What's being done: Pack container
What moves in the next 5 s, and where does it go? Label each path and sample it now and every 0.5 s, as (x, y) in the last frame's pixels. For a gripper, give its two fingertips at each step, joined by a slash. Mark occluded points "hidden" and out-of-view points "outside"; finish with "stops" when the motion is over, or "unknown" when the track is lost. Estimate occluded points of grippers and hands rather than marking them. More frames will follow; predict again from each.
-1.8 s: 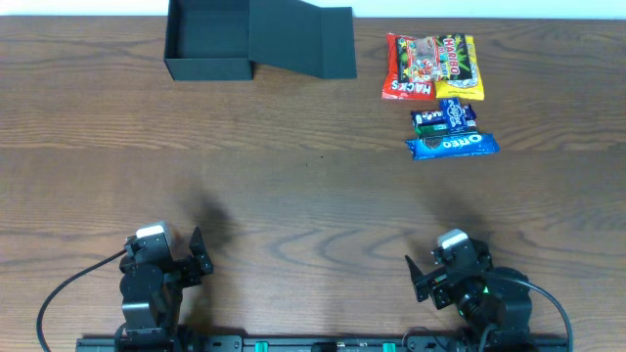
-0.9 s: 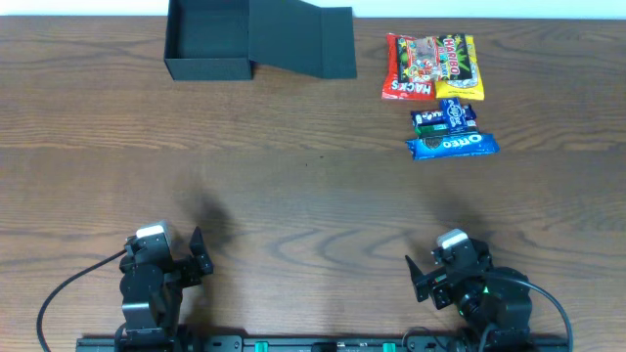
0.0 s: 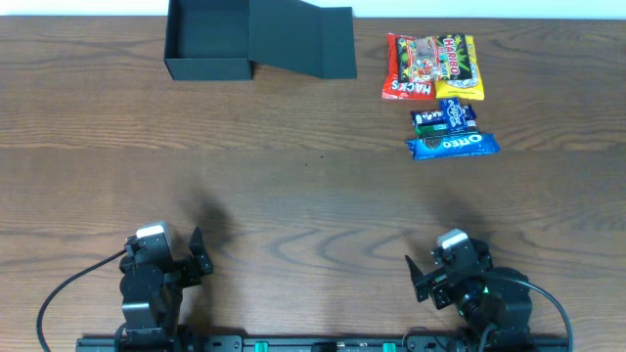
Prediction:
black box with hinged lid: (256, 38) (256, 38) (256, 38) (256, 38) (256, 38) (255, 47) (255, 63) (259, 80) (262, 97) stops
robot's left gripper: (152, 230)/(201, 224) (172, 232)/(212, 221) (186, 198)/(225, 198) (177, 91)/(225, 94) outside (188, 35)/(228, 40) (196, 90)/(235, 95) (221, 116)/(259, 124) outside/(218, 6) (177, 19)/(210, 50) (192, 49)/(212, 68)

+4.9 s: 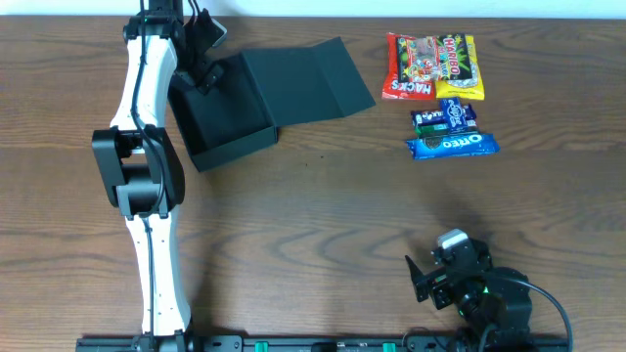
black box with hinged lid: (263, 101) (273, 98) (282, 95) (290, 95) (298, 99) (305, 103) stops
robot's left gripper: (186, 42)/(217, 70) (201, 67)/(202, 67) (223, 107)/(223, 107) (254, 130)/(255, 130) (269, 138)/(270, 138) (248, 143)/(289, 149) (237, 92)/(285, 103) (222, 58)/(279, 74) (236, 63)/(291, 78) stops
robot's right gripper: (408, 260)/(453, 237) (408, 260)/(453, 237) (408, 260)/(453, 237) (408, 260)/(453, 237) (408, 260)/(453, 237) (408, 260)/(453, 237) (408, 260)/(453, 237) (408, 260)/(453, 237) (408, 259)/(453, 236) (403, 228)/(443, 208) (406, 204)/(440, 202)

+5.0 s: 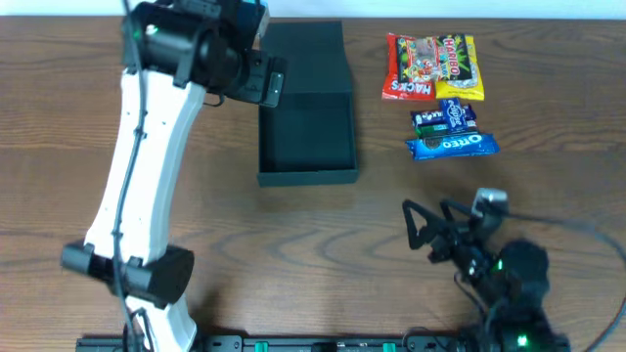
black box with hinged lid: (306, 104) (306, 104) (306, 104) (308, 108) (310, 112) (307, 115) stops
robot's left gripper: (237, 62)/(290, 76) (251, 87)/(296, 98) (247, 101)/(289, 108) (257, 137)/(277, 140) (262, 142)/(263, 142) (264, 153)/(264, 153) (267, 156)/(267, 156) (246, 154)/(289, 152) (240, 97)/(290, 100) (245, 80)/(295, 85) (245, 71)/(294, 81)
robot's right gripper: (406, 204)/(440, 202) (393, 143)/(435, 139) (364, 140)/(401, 131) (361, 143)/(399, 135) (362, 121)/(402, 112) (368, 117)/(408, 110) (369, 120)/(408, 112) (364, 112)/(402, 99) (410, 122)/(447, 149) (430, 119)/(454, 161) (421, 120)/(442, 160)

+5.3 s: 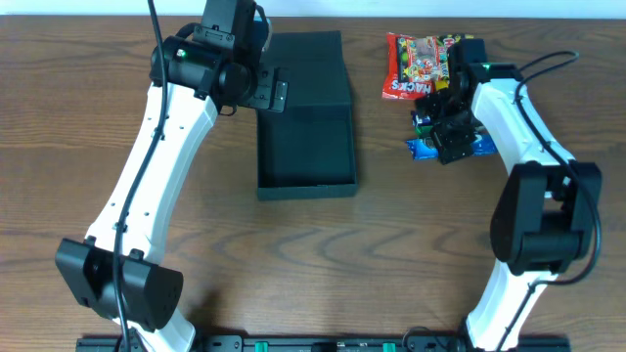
blue Oreo pack: (452, 146) (452, 146) (452, 146) (452, 145) (452, 150) (451, 148) (438, 125) (366, 123) (320, 125) (312, 135) (309, 139)
robot's left gripper: (243, 70)/(293, 81) (243, 69)/(292, 82) (243, 69)/(292, 82) (243, 69)/(292, 82) (243, 68)/(292, 82) (243, 68)/(292, 82) (221, 60)/(272, 70) (131, 57)/(184, 52) stops
robot's right gripper: (423, 118)/(440, 158) (422, 130)/(436, 162) (429, 133)/(441, 162) (433, 133)/(443, 157) (434, 139)/(443, 158) (430, 150)/(440, 167) (415, 112)/(427, 130) (314, 95)/(327, 112) (297, 104)/(305, 120) (295, 116)/(305, 131) (284, 112)/(295, 128)

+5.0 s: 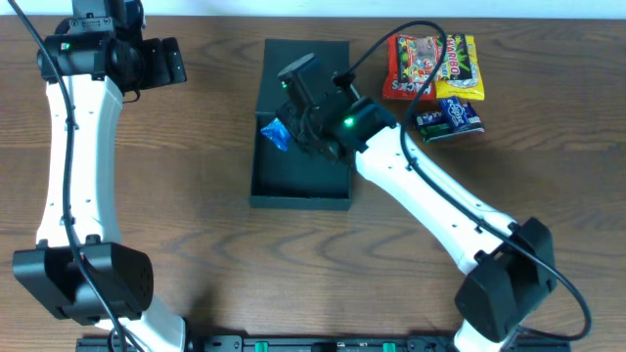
blue Oreo pack: (309, 139) (311, 161) (304, 162) (303, 162) (302, 162) (302, 164) (302, 153) (302, 145) stops
robot's right gripper: (284, 112)/(295, 128) (297, 146)/(306, 162) (290, 146)/(298, 162) (279, 126)/(297, 159) (292, 124)/(295, 124) (287, 177)/(287, 177) (280, 174)/(280, 174) (275, 161)/(275, 161) (289, 171)/(289, 171) (308, 163)/(308, 163) (306, 154)/(306, 154)

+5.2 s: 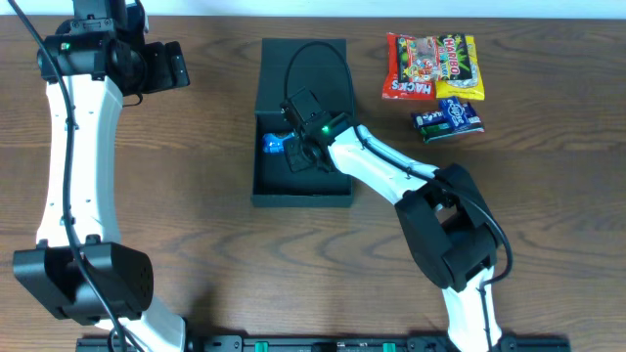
Haribo candy bag: (433, 59) (433, 59) (433, 59) (433, 59) (433, 59) (433, 59) (433, 59) (433, 58) (433, 56) (430, 51) (427, 47)
robot's right gripper: (300, 155)/(300, 155) (292, 151)/(292, 151) (300, 108)/(305, 107) (330, 71)/(372, 67) (388, 60)/(418, 82) (408, 65)/(431, 89) (412, 60)/(432, 84) (415, 64)/(432, 86) (419, 57)/(432, 77) (423, 58)/(430, 71) (421, 64)/(421, 64)

